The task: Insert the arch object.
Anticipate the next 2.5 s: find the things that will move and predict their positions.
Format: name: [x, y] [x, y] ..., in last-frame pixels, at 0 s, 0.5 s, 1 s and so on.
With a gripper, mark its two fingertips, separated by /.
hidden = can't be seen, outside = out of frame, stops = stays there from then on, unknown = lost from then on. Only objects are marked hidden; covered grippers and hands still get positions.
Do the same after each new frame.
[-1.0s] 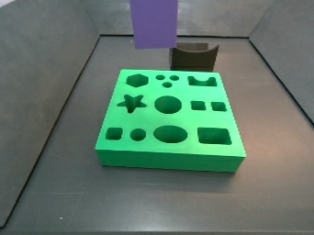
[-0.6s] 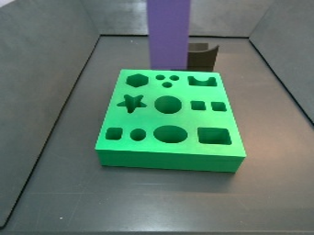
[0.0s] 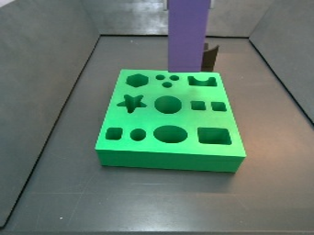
purple arch block: [187, 26] [200, 33] [209, 41] [207, 49] [206, 57] [206, 61]
gripper: [199, 6]/[175, 7] [212, 22]/[190, 23] [220, 30]/[199, 30] [224, 32]/[204, 33] [216, 40]/[196, 41] [217, 58]/[199, 59]

